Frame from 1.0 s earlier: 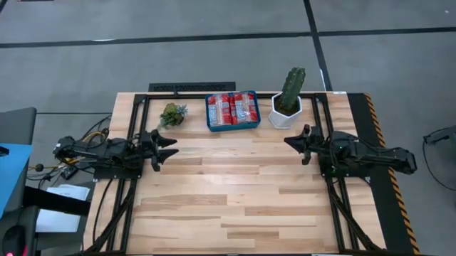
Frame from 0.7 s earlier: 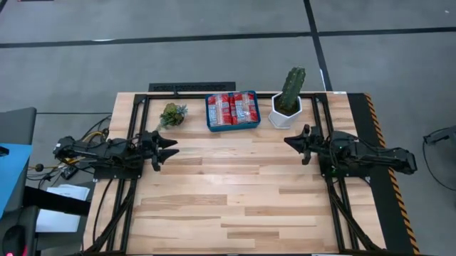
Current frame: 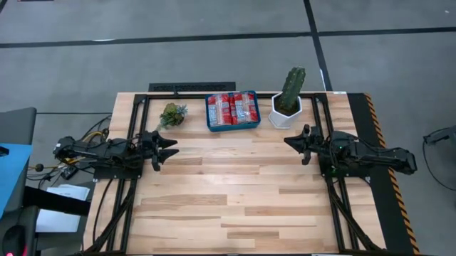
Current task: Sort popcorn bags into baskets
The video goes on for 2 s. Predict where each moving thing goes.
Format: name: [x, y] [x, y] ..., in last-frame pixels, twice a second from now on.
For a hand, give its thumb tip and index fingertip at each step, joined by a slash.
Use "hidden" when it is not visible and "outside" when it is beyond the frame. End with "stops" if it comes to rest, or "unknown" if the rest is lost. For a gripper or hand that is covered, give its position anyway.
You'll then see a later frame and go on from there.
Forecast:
human hand: outside [1, 245]/[16, 238] [4, 233]/[24, 230] stops

